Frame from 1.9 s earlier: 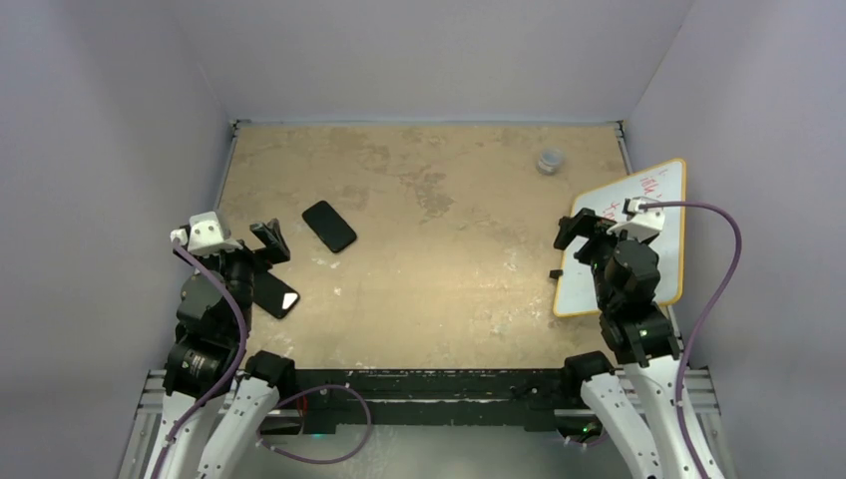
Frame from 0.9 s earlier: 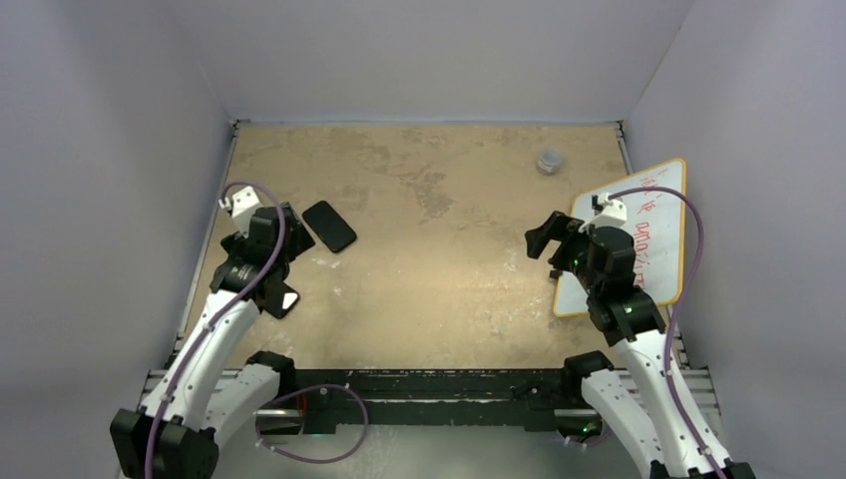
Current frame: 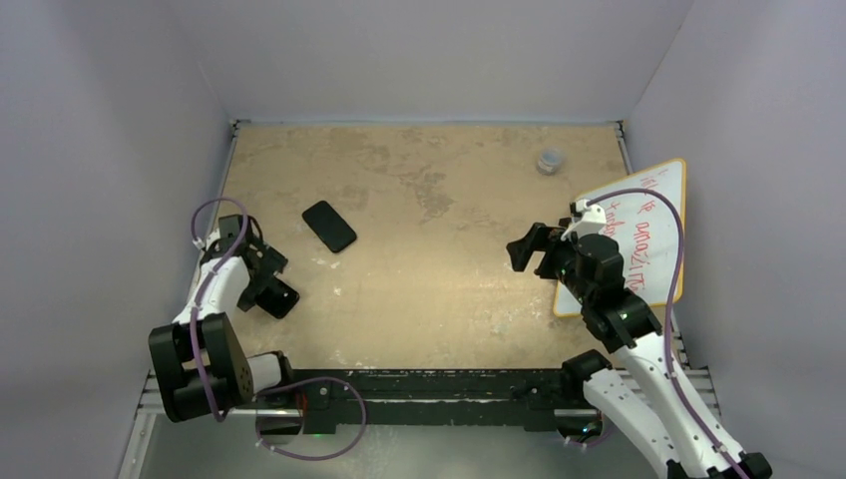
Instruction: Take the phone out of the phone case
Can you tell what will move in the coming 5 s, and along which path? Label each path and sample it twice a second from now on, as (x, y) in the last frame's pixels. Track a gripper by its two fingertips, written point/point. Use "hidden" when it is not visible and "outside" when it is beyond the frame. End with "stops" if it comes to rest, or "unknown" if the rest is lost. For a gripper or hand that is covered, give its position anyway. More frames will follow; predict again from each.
black phone in a case: (274, 294) (274, 294) (274, 294) (309, 284) (339, 272) (359, 266) (368, 263) (370, 261) (376, 259) (397, 250) (405, 244)
robot's left gripper: (254, 301)/(280, 272) (252, 303)/(276, 274) (255, 298)/(277, 276) (293, 284)/(315, 264) (329, 276)/(349, 258) (346, 263)/(363, 246) (357, 263)/(374, 247) (359, 261)/(375, 244) (361, 261)/(378, 245) (356, 245)/(379, 240) (371, 245)/(390, 248)
robot's right gripper: (509, 244)/(545, 247) (505, 247)/(541, 247) (504, 248)/(540, 247) (488, 252)/(518, 248) (446, 274)/(468, 268) (397, 283)/(418, 270) (373, 274)/(392, 264) (375, 273)/(382, 269) (380, 273)/(382, 272) (413, 259)/(415, 259) (419, 254)/(420, 253)

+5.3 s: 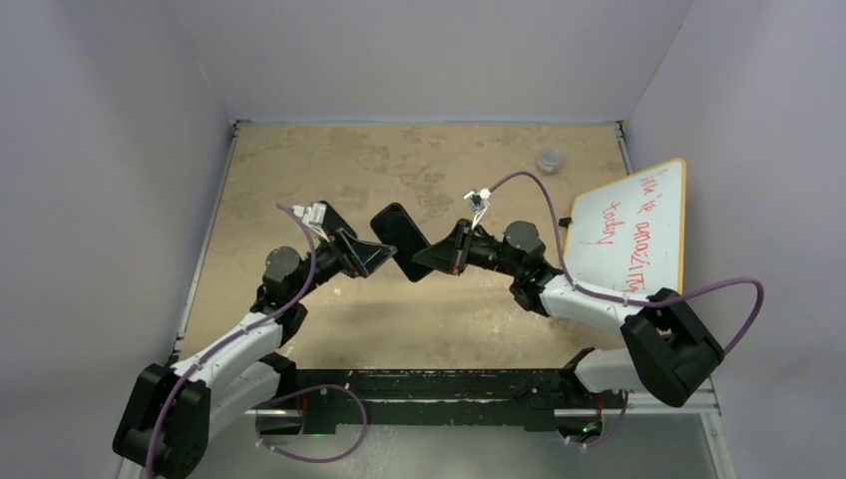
black phone in a case: (402, 242) (397, 247) (393, 251) (390, 248) (380, 237) (374, 232) (373, 232) (376, 233) (382, 236) (379, 239) (374, 238)
robot's left gripper: (381, 244)/(394, 247) (389, 244)/(393, 245) (392, 241)/(392, 242) (380, 237)/(380, 236) (370, 227)/(370, 225) (365, 225)/(365, 224) (366, 227)/(365, 225) (368, 228)/(367, 227) (377, 231)/(376, 229) (374, 232)/(373, 230) (366, 232)/(365, 230)
robot's right gripper: (413, 256)/(414, 255) (407, 261)/(408, 261) (406, 263)/(406, 263) (411, 254)/(412, 250) (386, 280)/(388, 275) (386, 272)/(387, 267) (388, 269)/(389, 263) (388, 269)/(388, 267) (393, 276)/(394, 274) (394, 279)/(398, 270) (392, 277)/(395, 266)

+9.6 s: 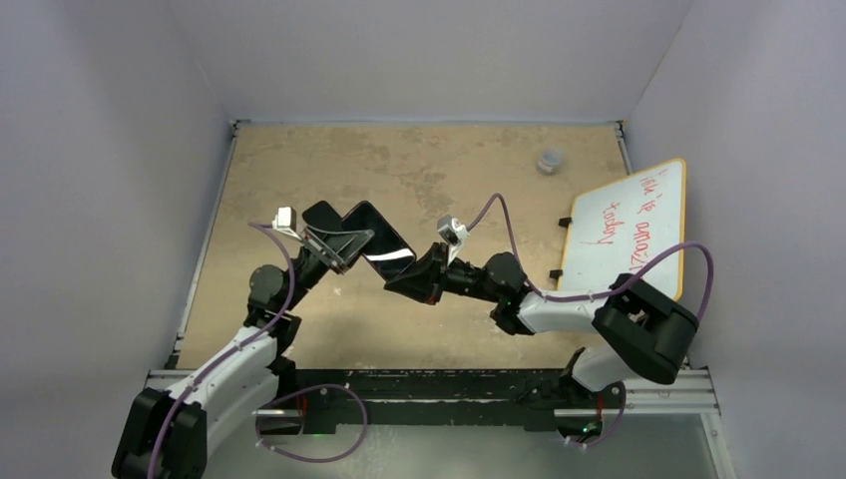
black phone in a case: (378, 241) (385, 241) (392, 244) (395, 246) (392, 246) (391, 247) (393, 250) (389, 253) (388, 258) (388, 262) (389, 268)
robot's left gripper: (376, 236)/(376, 235) (379, 241)/(380, 239) (389, 250)/(390, 249) (389, 247)/(390, 246) (386, 245)/(387, 245) (386, 246)/(386, 246) (387, 249)/(387, 249) (383, 244)/(384, 247) (384, 258)/(385, 261) (385, 261)/(385, 265) (387, 267)/(387, 271)
robot's right gripper: (386, 280)/(387, 278) (394, 282)/(394, 280) (412, 256)/(414, 253) (422, 264)/(432, 253) (431, 262)/(445, 244) (423, 275)/(430, 259) (421, 279)/(425, 262) (434, 286)/(435, 264) (428, 283)/(426, 262) (421, 291)/(417, 276) (422, 293)/(421, 289)

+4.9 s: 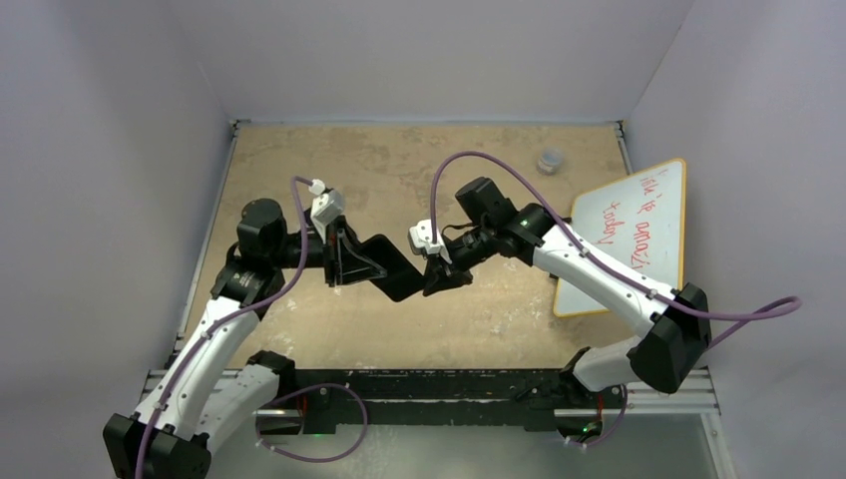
black phone in a case: (389, 267) (392, 272) (396, 277) (395, 268) (390, 253) (387, 245) (386, 242) (383, 239) (381, 236) stops
robot's left gripper: (387, 266)/(387, 270) (389, 270)/(389, 274) (392, 276)/(392, 279) (394, 267)/(395, 270) (385, 252)/(387, 251) (382, 241)/(382, 240) (379, 240)/(379, 239) (377, 236)/(376, 236) stops
robot's right gripper: (422, 291)/(421, 288) (424, 294)/(423, 291) (401, 268)/(401, 268) (416, 271)/(417, 260) (433, 263)/(448, 247) (427, 260)/(437, 249) (425, 250)/(431, 240) (424, 249)/(426, 241) (422, 254)/(423, 245) (416, 252)/(417, 246) (414, 246)/(414, 241)

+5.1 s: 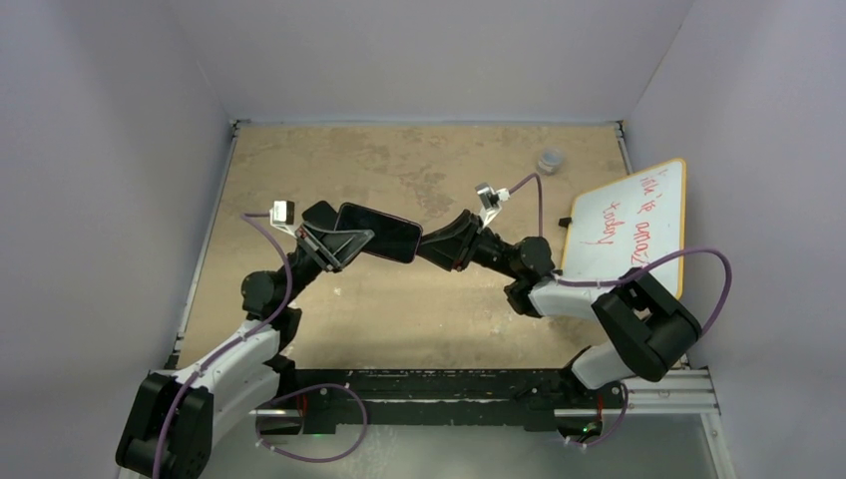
black phone in a case: (378, 232) (383, 238) (390, 252) (400, 261) stops
robot's left gripper: (375, 232)/(374, 232) (380, 238)/(379, 239) (383, 250)/(385, 250) (364, 262)/(380, 256) (341, 278)/(369, 270) (378, 275)/(411, 285) (392, 264)/(424, 280) (404, 263)/(425, 275) (408, 266)/(425, 277) stops
robot's right gripper: (411, 246)/(411, 242) (405, 249)/(406, 244) (409, 258)/(410, 258) (417, 264)/(418, 264) (425, 273)/(426, 273) (423, 270)/(424, 271) (421, 270)/(422, 271) stops

